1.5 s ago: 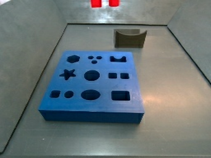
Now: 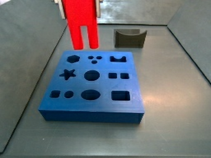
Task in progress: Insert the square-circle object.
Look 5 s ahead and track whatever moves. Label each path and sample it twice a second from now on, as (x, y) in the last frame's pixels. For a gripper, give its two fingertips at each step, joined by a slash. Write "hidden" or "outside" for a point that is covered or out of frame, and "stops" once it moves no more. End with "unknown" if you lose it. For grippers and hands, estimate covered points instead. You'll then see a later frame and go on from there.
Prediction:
red square-circle peg: (81, 17) (76, 27) (71, 41) (69, 51) (64, 58) (60, 65) (58, 72) (57, 75) (56, 77) (59, 80) (62, 83)
gripper: (92, 14)/(72, 15) (86, 24)/(65, 25) (83, 37)/(61, 39) (80, 50)/(61, 51) (77, 54)/(58, 54) (69, 64)/(50, 63) (68, 71)/(49, 70) (66, 74)/(48, 73) (64, 76)/(46, 75) (68, 80)/(51, 79) (69, 84)/(52, 82)

